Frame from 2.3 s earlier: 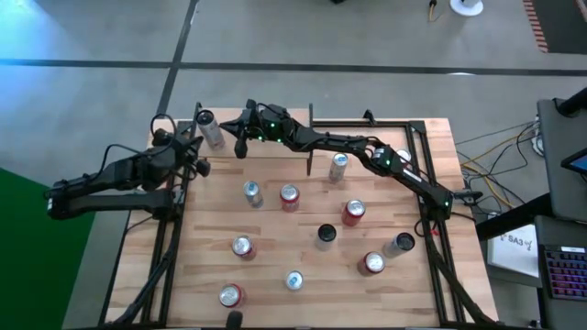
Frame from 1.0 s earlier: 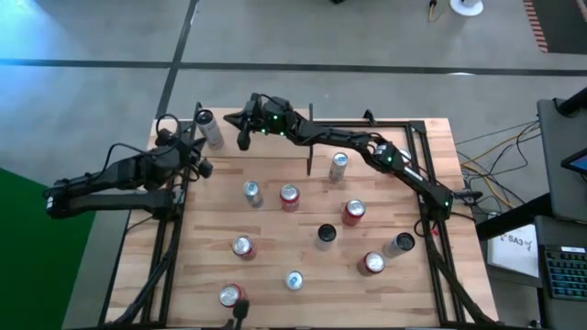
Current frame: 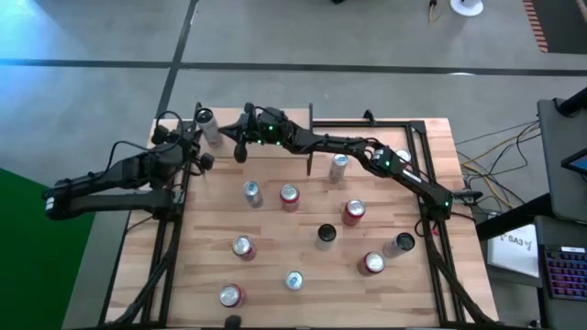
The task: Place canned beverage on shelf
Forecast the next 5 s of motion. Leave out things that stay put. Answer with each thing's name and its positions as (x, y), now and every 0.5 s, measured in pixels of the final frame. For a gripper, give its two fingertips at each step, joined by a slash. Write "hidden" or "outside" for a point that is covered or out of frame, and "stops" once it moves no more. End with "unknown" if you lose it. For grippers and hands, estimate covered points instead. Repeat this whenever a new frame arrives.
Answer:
robot's left gripper: (201, 131)/(201, 131) (204, 130)/(204, 130) (219, 118)/(219, 118) (208, 114)/(208, 114) (211, 115)/(211, 115) (210, 115)/(210, 115) (211, 120)/(211, 120) (208, 119)/(208, 119) (213, 125)/(213, 125) (212, 129)/(212, 129) (206, 126)/(206, 126)
robot's right gripper: (219, 129)/(219, 129) (232, 120)/(232, 120) (260, 112)/(260, 112) (277, 110)/(277, 110) (280, 111)/(280, 111) (280, 110)/(280, 110) (280, 110)/(280, 110) (277, 110)/(277, 110) stops

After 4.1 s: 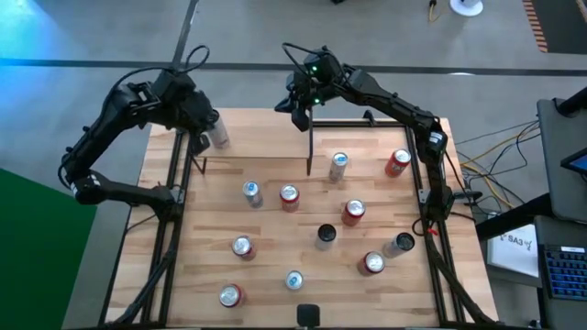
robot's left gripper: (213, 128)/(213, 128) (210, 128)/(210, 128) (205, 127)/(205, 127) (219, 110)/(219, 110) (219, 104)/(219, 104) (221, 100)/(221, 100) (223, 108)/(223, 108) (220, 109)/(220, 109) (213, 134)/(213, 134) (206, 150)/(206, 150) (211, 140)/(211, 140)

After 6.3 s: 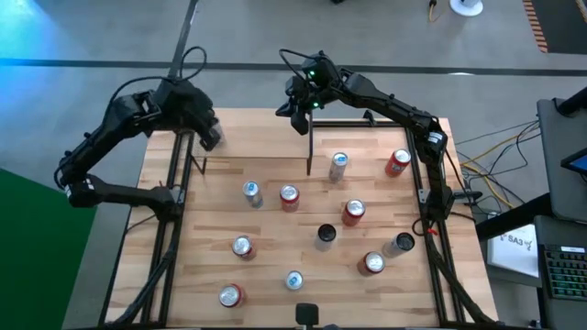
robot's left gripper: (218, 122)/(218, 122) (223, 119)/(223, 119) (209, 124)/(209, 124) (210, 105)/(210, 105) (211, 101)/(211, 101) (216, 109)/(216, 109) (218, 115)/(218, 115) (218, 108)/(218, 108) (214, 107)/(214, 107) (219, 115)/(219, 115) (220, 116)/(220, 116)

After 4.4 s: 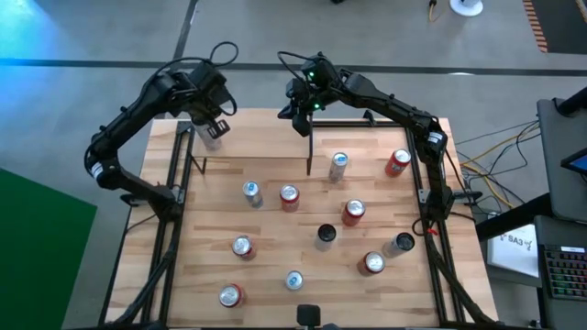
robot's left gripper: (217, 113)/(217, 113) (219, 117)/(219, 117) (207, 103)/(207, 103) (215, 114)/(215, 114) (216, 121)/(216, 121) (216, 116)/(216, 116) (207, 109)/(207, 109) (210, 119)/(210, 119) (211, 121)/(211, 121) (208, 122)/(208, 122) (205, 121)/(205, 121)

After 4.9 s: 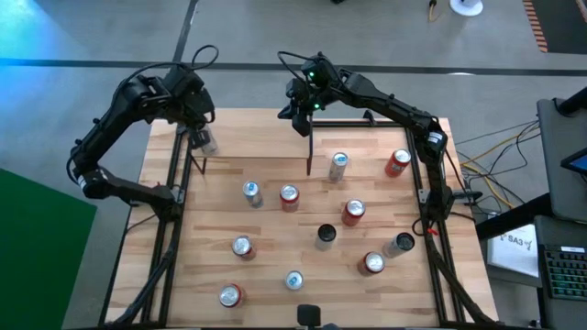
robot's left gripper: (206, 121)/(206, 121) (204, 113)/(204, 113) (217, 132)/(217, 132) (218, 158)/(218, 158) (208, 153)/(208, 153) (206, 147)/(206, 147) (203, 145)/(203, 145) (201, 143)/(201, 143) (196, 132)/(196, 132) (224, 152)/(224, 152) (215, 152)/(215, 152)
robot's right gripper: (278, 117)/(278, 117) (278, 117)/(278, 117) (276, 126)/(276, 126) (274, 127)/(274, 127) (274, 127)/(274, 127) (274, 128)/(274, 128) (274, 128)/(274, 128) (271, 129)/(271, 129) (252, 128)/(252, 128) stops

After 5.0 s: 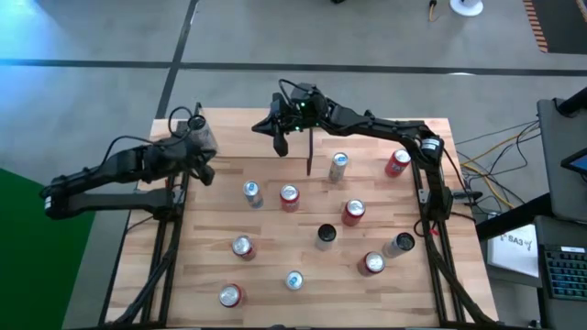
robot's left gripper: (215, 152)/(215, 152) (210, 144)/(210, 144) (209, 142)/(209, 142) (205, 138)/(205, 138) (206, 152)/(206, 152) (202, 145)/(202, 145) (201, 141)/(201, 141) (202, 139)/(202, 139) (204, 137)/(204, 137) (203, 137)/(203, 137) (205, 144)/(205, 144)

